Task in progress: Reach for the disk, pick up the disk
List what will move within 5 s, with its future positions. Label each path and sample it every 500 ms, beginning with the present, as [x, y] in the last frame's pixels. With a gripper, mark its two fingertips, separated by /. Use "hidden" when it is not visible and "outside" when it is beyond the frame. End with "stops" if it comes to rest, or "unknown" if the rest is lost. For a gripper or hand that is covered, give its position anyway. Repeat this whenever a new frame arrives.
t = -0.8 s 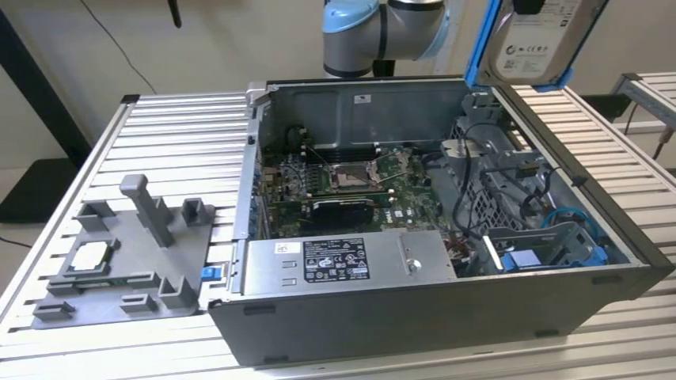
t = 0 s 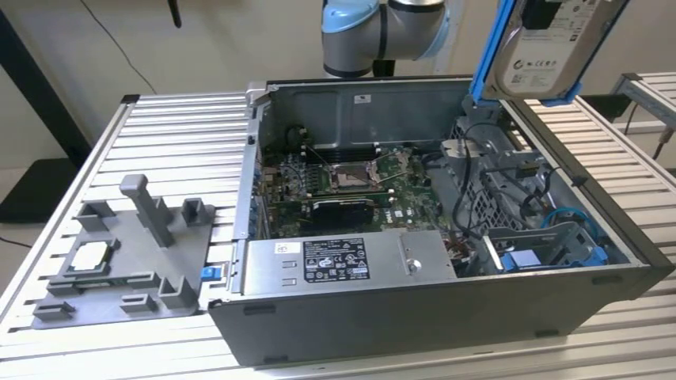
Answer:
hard disk in blue caddy: [552, 35] [558, 45] [563, 56] [568, 67] [573, 78] [578, 89] [581, 97] [584, 104] [587, 111] [590, 120] [595, 136]
gripper: [525, 28]/[525, 28] [530, 40]/[530, 40] [535, 53]/[535, 53] [540, 65]/[540, 65] [545, 76]/[545, 76] [550, 87]/[550, 87] [554, 96]/[554, 96] [556, 101]/[556, 101] [557, 110]/[557, 110] [560, 122]/[560, 122] [563, 138]/[563, 138]

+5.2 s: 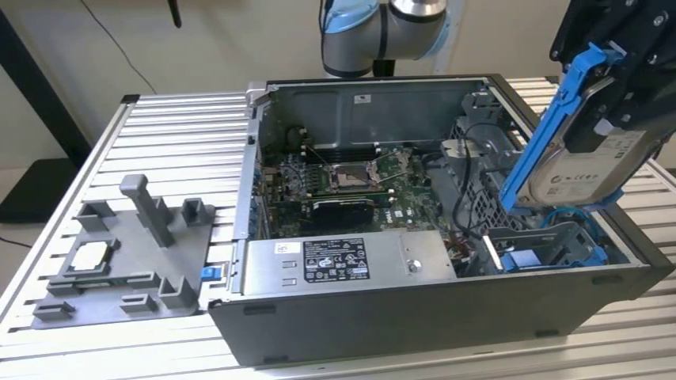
hard disk in blue caddy: [597, 142] [604, 158] [607, 168] [608, 173] [608, 174] [604, 175] [599, 175] stops
gripper: [566, 146]/[566, 146] [573, 163]/[573, 163] [577, 176]/[577, 176] [577, 178]/[577, 178] [577, 179]/[577, 179] [573, 181]/[573, 181] [566, 180]/[566, 180] stops

